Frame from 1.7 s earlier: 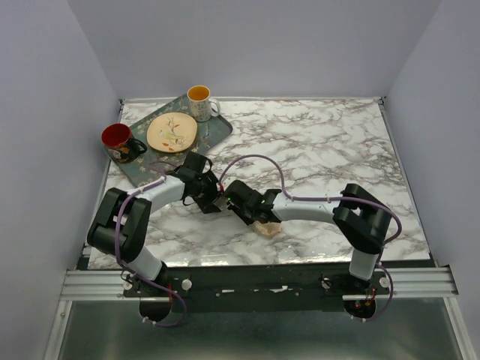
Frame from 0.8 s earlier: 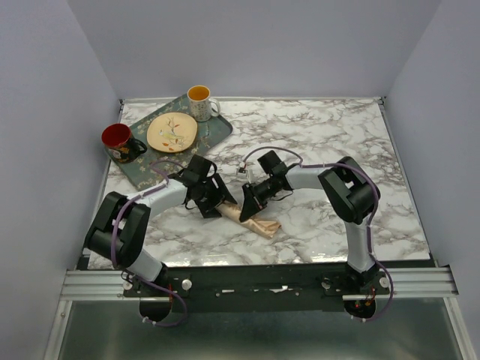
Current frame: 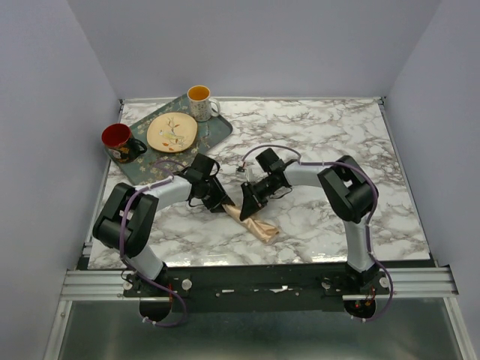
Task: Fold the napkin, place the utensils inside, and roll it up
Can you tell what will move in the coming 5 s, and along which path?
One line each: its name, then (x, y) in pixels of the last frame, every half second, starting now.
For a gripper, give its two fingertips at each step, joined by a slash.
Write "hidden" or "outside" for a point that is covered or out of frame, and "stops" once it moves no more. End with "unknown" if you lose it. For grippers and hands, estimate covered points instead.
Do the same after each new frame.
rolled peach napkin: (251, 221) (249, 222) (247, 222) (245, 222) (246, 221) (246, 221) (246, 218) (247, 209) (250, 206) (252, 208) (256, 208)
robot's left gripper: (227, 209)/(233, 204) (228, 207)/(230, 206) (229, 206)/(231, 204) (230, 206)/(231, 205) (230, 206)/(231, 204) (230, 206)/(231, 205) (227, 208)/(231, 203) (207, 193)/(225, 179) (205, 188)/(225, 179) (220, 202)/(237, 194) (229, 207)/(246, 200)
robot's right gripper: (241, 218)/(243, 218) (236, 217)/(244, 209) (234, 226)/(243, 216) (236, 226)/(243, 219) (235, 225)/(245, 214) (238, 224)/(246, 215) (241, 220)/(244, 217) (243, 214)/(245, 212) (248, 210)/(249, 210) (248, 210)/(250, 210) (253, 202)/(259, 201)

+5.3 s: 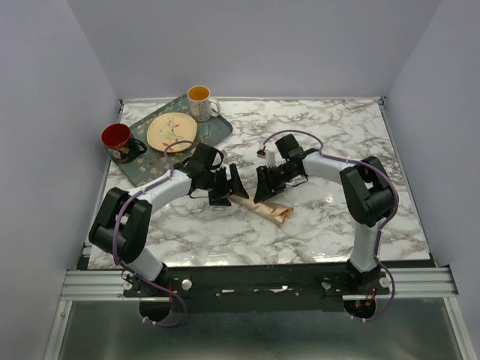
robot's left gripper: (232, 203)/(248, 196) (238, 204)/(254, 196) (243, 208)/(258, 201) (250, 206)/(262, 201) (249, 207)/(262, 201) (234, 192)/(248, 184) (205, 193)/(218, 182) (205, 198)/(218, 187) (208, 200)/(221, 189) (216, 204)/(228, 194) (227, 210)/(238, 201)
robot's right gripper: (255, 201)/(261, 199) (259, 193)/(267, 191) (286, 200)/(292, 201) (294, 208)/(295, 208) (289, 211)/(290, 211) (274, 200)/(284, 195) (251, 213)/(262, 202) (251, 211)/(260, 201) (252, 207)/(254, 205) (247, 206)/(249, 206) (249, 206)/(250, 207)

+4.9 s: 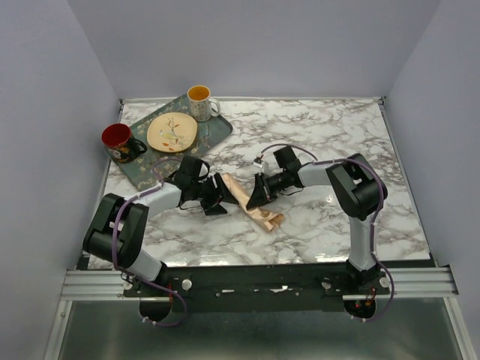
rolled peach napkin: (252, 202) (252, 202) (257, 200) (254, 201) (252, 201) hidden (253, 190) (251, 194) (247, 200) stops
robot's left gripper: (227, 210)/(237, 202) (228, 210)/(239, 201) (229, 207)/(239, 199) (218, 194)/(228, 184) (206, 191)/(215, 179) (209, 193)/(219, 180) (210, 196)/(221, 182) (212, 197)/(223, 184) (231, 190)/(242, 180) (230, 194)/(243, 184) (231, 197)/(244, 188)
robot's right gripper: (248, 208)/(249, 208) (248, 202)/(253, 202) (254, 192)/(266, 188) (246, 202)/(264, 188) (252, 211)/(263, 197) (254, 207)/(262, 197) (254, 199)/(254, 199) (252, 197)/(252, 197) (246, 205)/(246, 205) (246, 203)/(246, 203) (248, 201)/(250, 203)

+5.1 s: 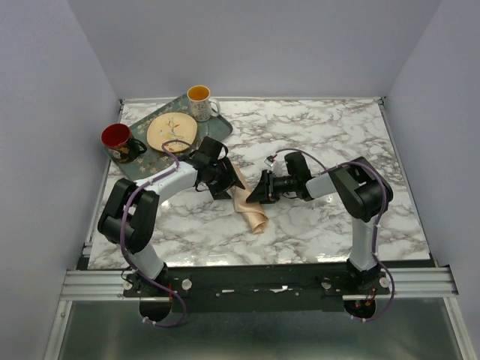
rolled peach napkin: (247, 200) (247, 200) (247, 200) (245, 201) (237, 198) stops
robot's left gripper: (231, 196)/(244, 188) (230, 196)/(244, 188) (229, 197)/(244, 189) (226, 192)/(242, 185) (220, 187)/(236, 179) (218, 191)/(233, 184) (220, 198)/(233, 193) (226, 199)/(240, 192) (222, 198)/(238, 189) (218, 193)/(236, 185) (220, 175)/(239, 169)
robot's right gripper: (248, 200)/(251, 202) (251, 200)/(260, 202) (259, 203)/(268, 203) (255, 209)/(259, 210) (243, 210)/(246, 212) (237, 204)/(245, 209) (241, 208)/(247, 211) (239, 209)/(242, 211) (237, 208)/(241, 211) (237, 207)/(244, 210) (258, 201)/(273, 199)

